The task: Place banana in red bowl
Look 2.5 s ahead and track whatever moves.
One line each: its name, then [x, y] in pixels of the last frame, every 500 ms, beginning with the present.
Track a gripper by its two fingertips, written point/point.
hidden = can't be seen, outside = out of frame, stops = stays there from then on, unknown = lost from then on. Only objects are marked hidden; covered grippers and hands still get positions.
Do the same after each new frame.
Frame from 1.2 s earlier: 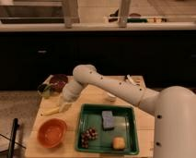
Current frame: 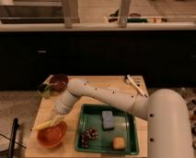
robot's right gripper: [50, 123]/[49, 122] [50, 124]/[49, 122] [50, 125]/[49, 122] [51, 128]/[48, 121] [52, 128]/[49, 120] [54, 130]/[49, 119]

